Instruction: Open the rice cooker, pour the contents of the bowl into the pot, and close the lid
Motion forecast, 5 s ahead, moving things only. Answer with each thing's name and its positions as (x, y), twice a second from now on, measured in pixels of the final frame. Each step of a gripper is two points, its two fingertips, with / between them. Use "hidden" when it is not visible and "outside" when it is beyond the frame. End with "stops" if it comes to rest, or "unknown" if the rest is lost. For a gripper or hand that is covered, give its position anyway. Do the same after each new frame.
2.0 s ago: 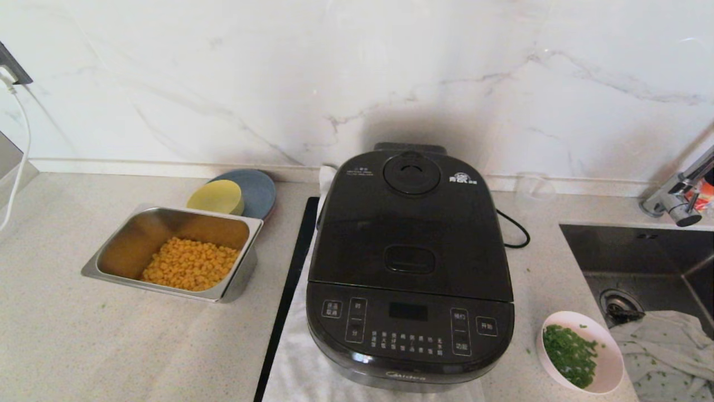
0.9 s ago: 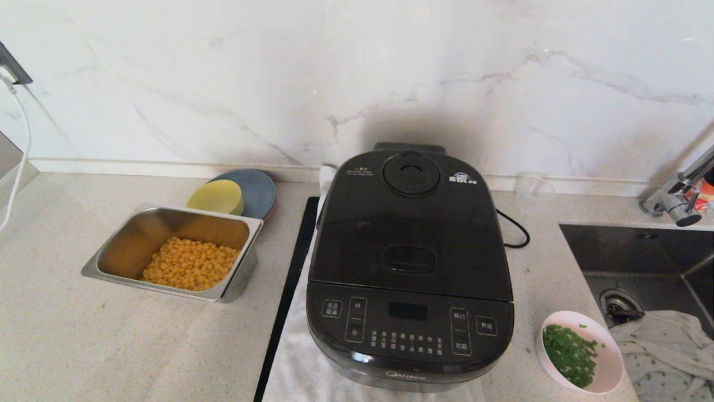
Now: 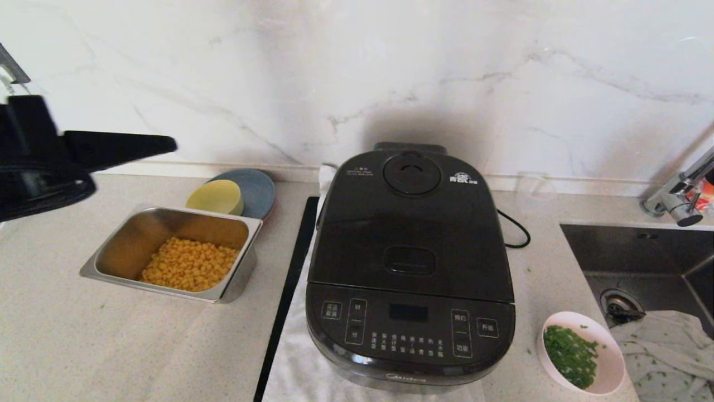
black rice cooker lid: (409, 222) (409, 222) (409, 222) (409, 222) (409, 222) (409, 222) (409, 222) (409, 222) (409, 222) (416, 206) (430, 119)
left gripper: (176, 146)/(174, 141) (316, 172)/(314, 167) (375, 198)/(373, 193) (395, 209)/(393, 205) (414, 239)/(412, 234) (413, 254)/(412, 250) (409, 261)/(408, 256) (404, 265)/(403, 261) (417, 265)/(416, 260) (402, 212)/(401, 208) (347, 78)/(343, 69)

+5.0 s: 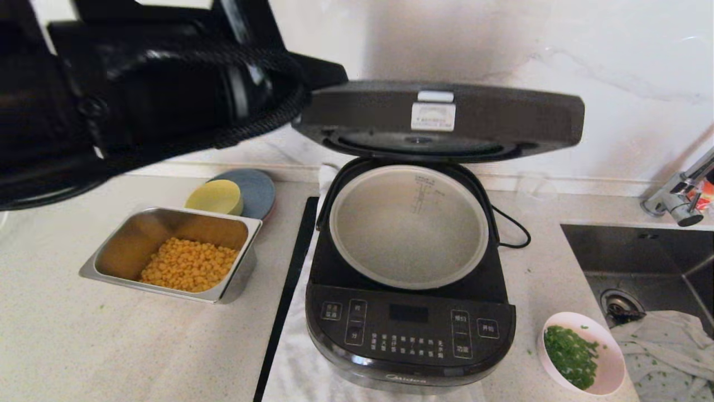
black rice cooker lid: (430, 119) (433, 94) (433, 94) (433, 91) (434, 81) (435, 71) (434, 64) stops
left gripper: (347, 78)/(343, 69) (248, 77)/(242, 66) (319, 219)/(316, 212) (396, 174)/(394, 167) (417, 137)/(415, 131) (439, 100)/(436, 95) (444, 92)/(442, 87) (441, 89)/(438, 85) (408, 94)/(406, 89) (306, 118)/(302, 110) (57, 213)/(51, 205)

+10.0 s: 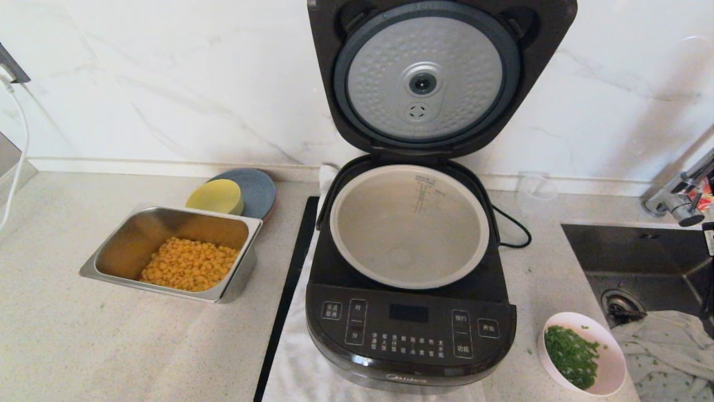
right gripper: (691, 208)/(702, 183) (688, 210)/(687, 187) (684, 208)/(673, 190) (678, 204)/(672, 189) (673, 200)/(671, 189) (665, 201)/(664, 190) (665, 201)/(664, 190) (667, 209)/(666, 196) (677, 205)/(673, 192) (688, 210)/(684, 199) outside

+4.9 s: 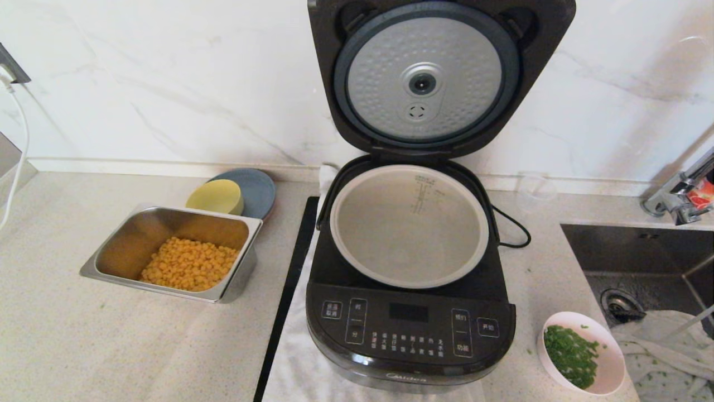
pink bowl of chopped scallions: (581, 353) (581, 353) (581, 353) (581, 353) (581, 353) (581, 353) (581, 353) (581, 353) (586, 353) (591, 352) (597, 352)
right gripper: outside outside outside (648, 397)/(656, 401) (612, 388)/(620, 393) (597, 363)/(604, 370) (589, 346)/(606, 360) (584, 343)/(611, 364) (590, 346)/(612, 364) (597, 351)/(611, 363) (605, 355)/(610, 362)

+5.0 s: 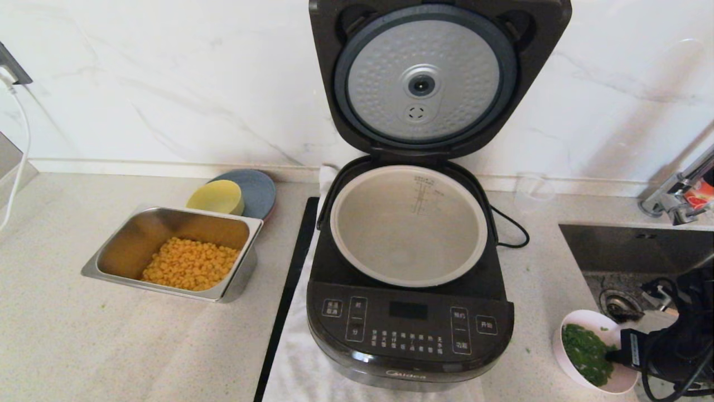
pink bowl of chopped scallions: (597, 352) (603, 346) (633, 324) (683, 302) (713, 298) hidden hidden hidden hidden (711, 293) (672, 280)
right gripper: (605, 355)/(610, 362) (612, 350)/(618, 357) (644, 332)/(650, 339) (681, 316)/(686, 323) outside outside outside outside outside outside (696, 291)/(701, 299)

